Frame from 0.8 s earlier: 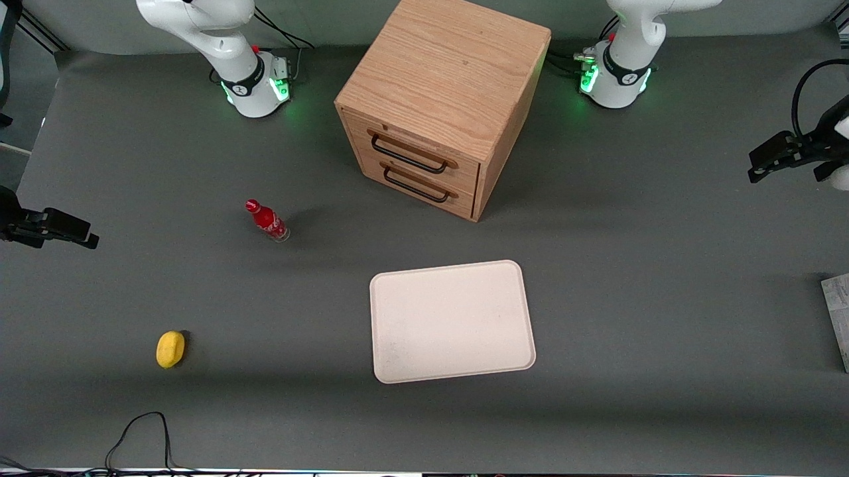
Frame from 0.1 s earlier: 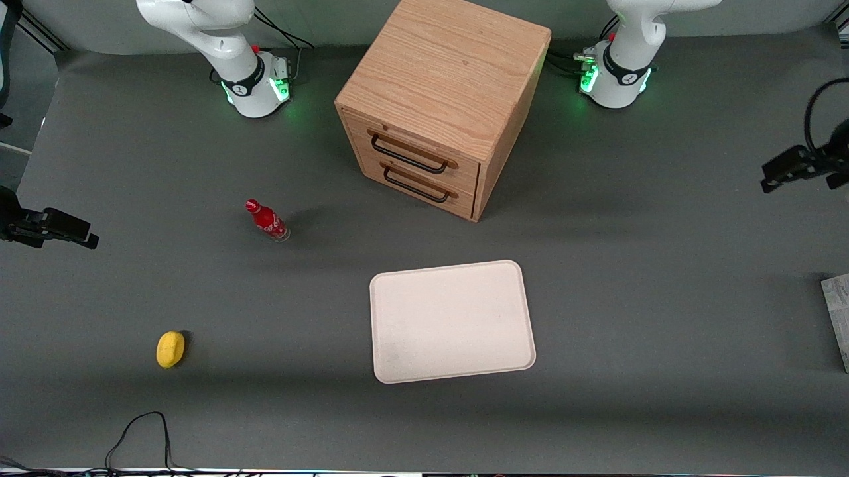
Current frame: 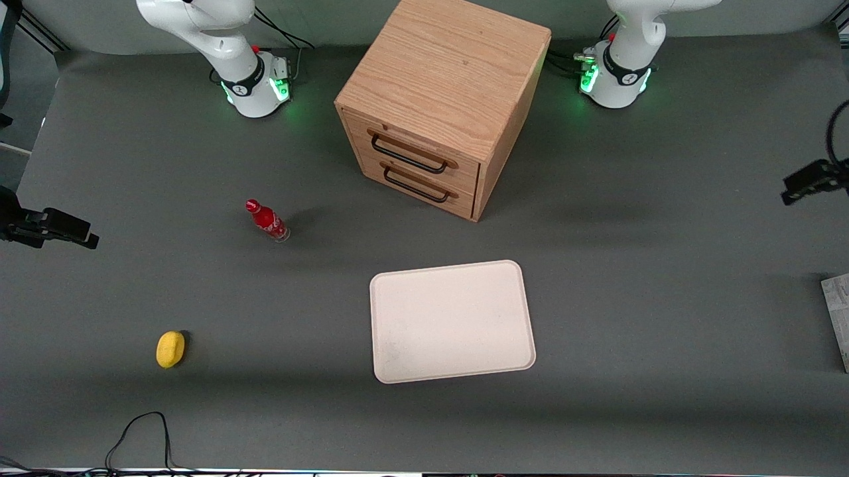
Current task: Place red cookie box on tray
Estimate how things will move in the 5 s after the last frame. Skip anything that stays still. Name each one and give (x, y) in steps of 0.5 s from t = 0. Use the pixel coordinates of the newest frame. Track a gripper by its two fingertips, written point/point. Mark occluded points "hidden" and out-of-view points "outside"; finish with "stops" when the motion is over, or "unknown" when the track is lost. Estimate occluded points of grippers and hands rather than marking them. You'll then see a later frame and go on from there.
red and white cookie box: (845, 323) (845, 323) (845, 323) (845, 323) (845, 323) (845, 323) (848, 325) (825, 318) (702, 312) (579, 306) (521, 303)
gripper: (787, 201)/(847, 195) outside outside outside outside outside outside (830, 305)/(833, 305) (669, 293)/(672, 293) (546, 297)/(548, 297) (511, 292)/(513, 292)

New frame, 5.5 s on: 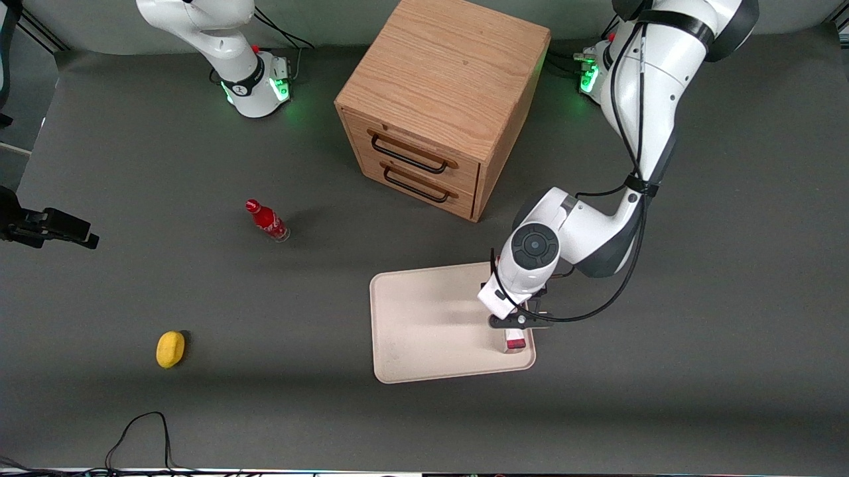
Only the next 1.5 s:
gripper: (504, 298)/(516, 298) (549, 317)/(591, 310) (683, 278)/(736, 272) (736, 192)/(795, 191)

